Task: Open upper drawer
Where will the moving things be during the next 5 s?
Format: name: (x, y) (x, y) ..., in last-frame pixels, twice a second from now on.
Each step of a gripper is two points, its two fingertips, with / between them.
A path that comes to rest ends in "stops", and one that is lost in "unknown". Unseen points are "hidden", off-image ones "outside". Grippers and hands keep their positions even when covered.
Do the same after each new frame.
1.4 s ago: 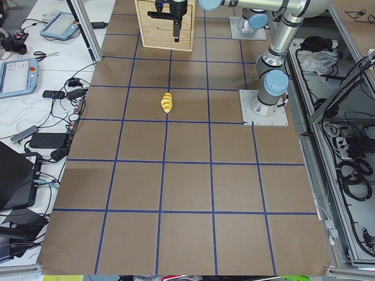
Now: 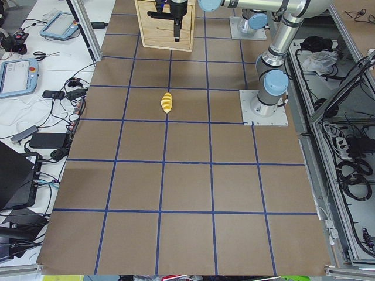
black robot gripper: (178, 42)/(178, 39) (178, 43)/(178, 40) (177, 42)/(177, 39) (172, 36)/(172, 33) (168, 30)/(168, 28) (168, 31)/(168, 28) (167, 32)/(167, 30) (167, 34)/(167, 31) (166, 36)/(166, 33) (164, 40)/(164, 37) (161, 44)/(161, 42)

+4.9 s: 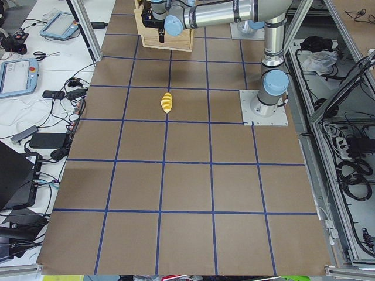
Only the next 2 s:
black robot gripper: (162, 43)/(162, 40) (160, 48)/(160, 46) (160, 50)/(160, 47) (162, 49)/(162, 46) (168, 44)/(168, 41)

